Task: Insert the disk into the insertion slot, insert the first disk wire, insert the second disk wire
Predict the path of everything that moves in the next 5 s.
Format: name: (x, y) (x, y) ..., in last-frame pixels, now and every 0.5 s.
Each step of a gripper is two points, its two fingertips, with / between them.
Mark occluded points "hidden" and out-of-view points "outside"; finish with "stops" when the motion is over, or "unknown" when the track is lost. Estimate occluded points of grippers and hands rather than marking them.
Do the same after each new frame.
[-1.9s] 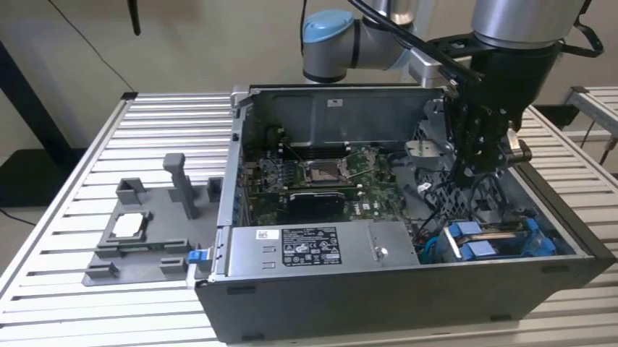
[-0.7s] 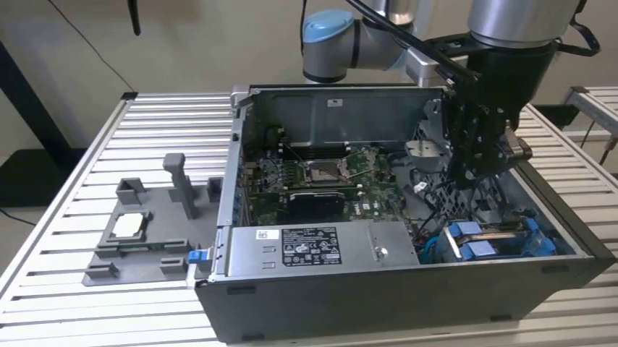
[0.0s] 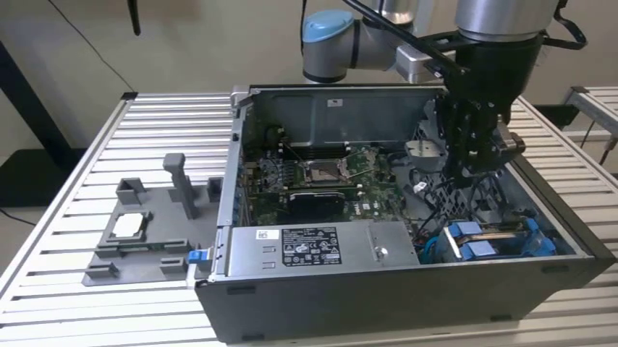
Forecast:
black disk cable: (447, 189) (447, 189) (447, 189) (447, 189) (448, 190) (448, 191) (448, 191) (449, 193) (450, 197) (453, 202) (457, 207)
gripper: (451, 176)/(459, 186) (452, 179)/(461, 189) (454, 178)/(463, 188) (452, 178)/(461, 188) (451, 178)/(460, 187) (453, 180)/(458, 185) (454, 181)/(457, 184) (456, 184)/(458, 187) (458, 191)/(461, 194) (463, 196)/(466, 199) (468, 200)/(471, 203)

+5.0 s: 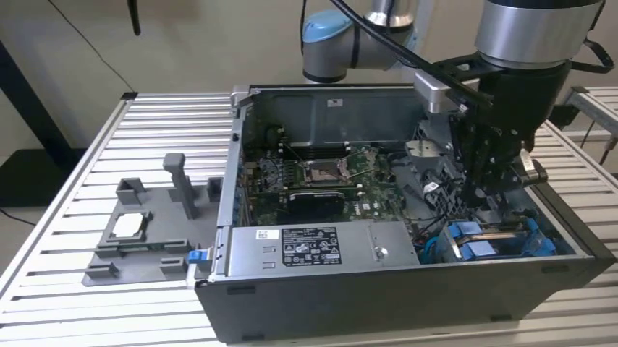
gripper: (468, 200)/(471, 203) (472, 202)/(475, 205) (476, 203)/(479, 206) (478, 202)/(481, 205) (478, 201)/(480, 205) (481, 206)/(483, 209) (483, 210)/(485, 214) (485, 213)/(488, 217) stops

